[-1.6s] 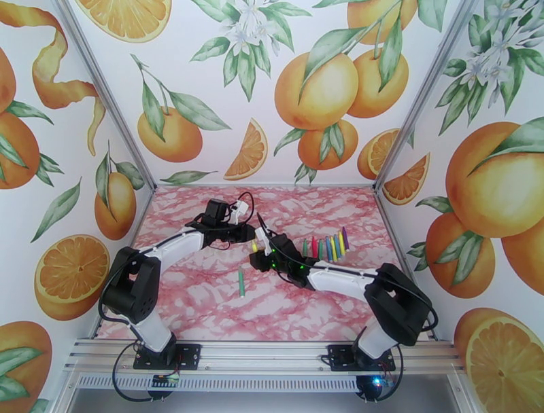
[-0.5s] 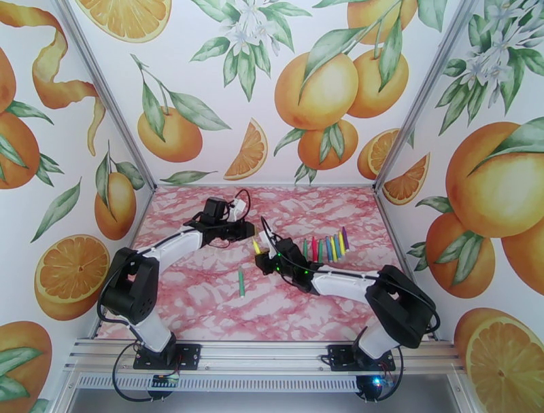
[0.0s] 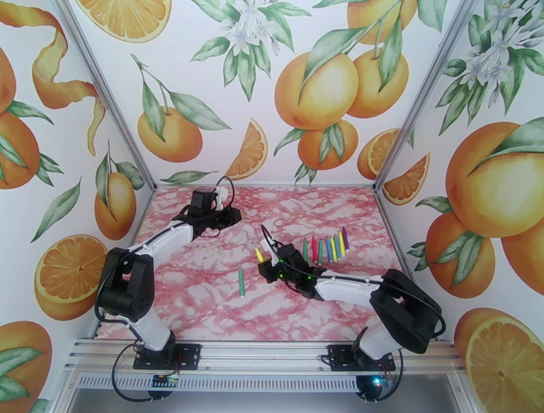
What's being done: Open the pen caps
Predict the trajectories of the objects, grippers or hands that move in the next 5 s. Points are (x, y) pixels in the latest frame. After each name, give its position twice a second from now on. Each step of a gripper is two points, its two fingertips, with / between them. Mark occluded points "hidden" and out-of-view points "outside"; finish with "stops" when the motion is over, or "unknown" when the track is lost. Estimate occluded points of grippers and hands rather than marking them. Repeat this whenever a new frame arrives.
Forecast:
yellow highlighter pen: (263, 262) (276, 254) (290, 247) (298, 250) (300, 252) stops
left gripper: (241, 219)/(241, 216) (242, 228)/(242, 224) (243, 237)/(244, 233) (243, 245)/(244, 241) (242, 249)/(243, 246) (241, 251)/(243, 249) (241, 253)/(242, 251) (241, 253)/(242, 251) (240, 253)/(243, 252) (238, 250)/(245, 249) (231, 248)/(236, 245)
right gripper: (262, 266)/(267, 263) (274, 257)/(280, 256) (287, 250)/(293, 249) (295, 253)/(301, 252) (297, 254)/(302, 254) (298, 255)/(303, 254) (298, 256)/(304, 255) (297, 256)/(304, 255) (297, 257)/(305, 255) (294, 254)/(303, 252) (277, 256)/(286, 252)

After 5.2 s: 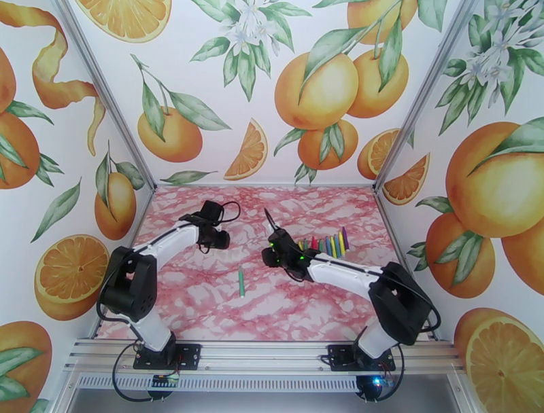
green highlighter pen: (241, 282) (241, 282) (242, 282) (244, 282) (246, 281) (251, 278) (262, 269) (264, 262) (263, 259) stops
clear pen cap: (241, 269) hidden hidden hidden hidden hidden (258, 256) (259, 250) (258, 246) stops
left gripper: (225, 248)/(229, 243) (218, 249)/(219, 242) (210, 248)/(211, 240) (210, 248)/(211, 240) (210, 248)/(211, 240) (212, 247)/(212, 239) (219, 245)/(219, 237) (238, 243)/(239, 235) (250, 241)/(251, 233) (255, 242)/(257, 234) (257, 242)/(259, 236)
right gripper: (264, 258)/(273, 254) (241, 272)/(249, 268) (238, 282)/(247, 278) (239, 284)/(247, 280) (242, 284)/(248, 281) (249, 281)/(254, 279) (259, 272)/(264, 269) (262, 265)/(267, 262) (260, 261)/(266, 259) stops

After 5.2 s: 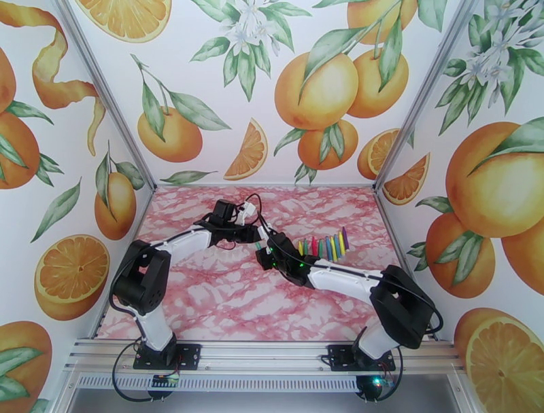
green highlighter pen: (263, 255) (262, 255) (261, 254) (261, 254) (261, 253) (260, 252) (261, 251) (264, 250) (271, 252) (277, 253) (283, 254)
left gripper: (258, 241)/(259, 237) (258, 241)/(259, 237) (258, 240)/(259, 236) (258, 239)/(259, 236) (258, 238)/(259, 235) (257, 236)/(258, 233) (256, 235)/(258, 231) (254, 232)/(256, 229) (251, 228)/(252, 224) (247, 224)/(248, 220) (249, 232)/(251, 229)
right gripper: (260, 258)/(265, 256) (259, 258)/(265, 256) (259, 258)/(264, 256) (259, 257)/(264, 256) (259, 256)/(264, 255) (259, 256)/(265, 253) (260, 255)/(266, 252) (263, 254)/(268, 252) (269, 256)/(274, 254) (275, 258)/(280, 256) (281, 258)/(286, 256)

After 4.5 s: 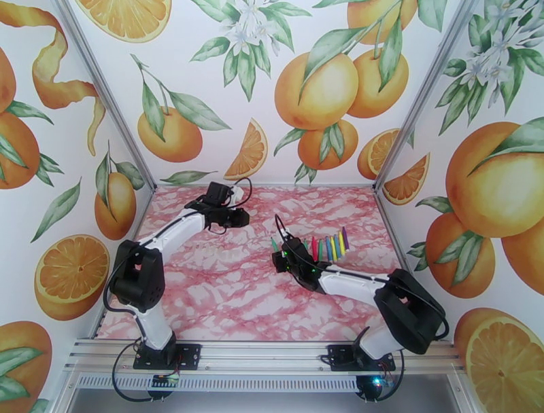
green highlighter pen: (277, 253) (283, 254) (289, 255) hidden hidden hidden hidden hidden hidden (294, 258) (294, 258)
left gripper: (247, 224)/(248, 220) (249, 232)/(251, 229) (252, 240)/(253, 237) (251, 246)/(253, 243) (250, 249)/(252, 247) (249, 250)/(251, 249) (248, 251)/(251, 250) (247, 252)/(251, 251) (246, 252)/(251, 252) (246, 247)/(254, 247) (238, 241)/(249, 242)
right gripper: (275, 258)/(280, 256) (281, 258)/(286, 256) (286, 258)/(292, 257) (289, 260)/(294, 258) (290, 261)/(295, 259) (291, 261)/(296, 259) (290, 261)/(296, 259) (289, 261)/(297, 259) (288, 261)/(297, 259) (286, 256)/(296, 254) (285, 249)/(299, 247)

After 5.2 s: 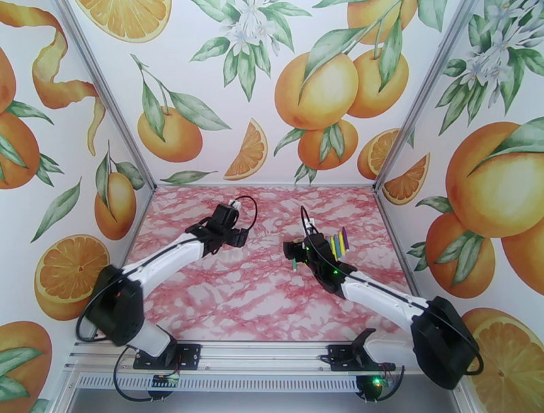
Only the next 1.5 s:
left gripper: (232, 240)/(245, 240) (185, 240)/(215, 239) (164, 241)/(201, 240) (166, 237)/(202, 236)
right gripper: (285, 246)/(302, 245) (314, 237)/(345, 239) (328, 237)/(364, 241) (329, 236)/(365, 241)

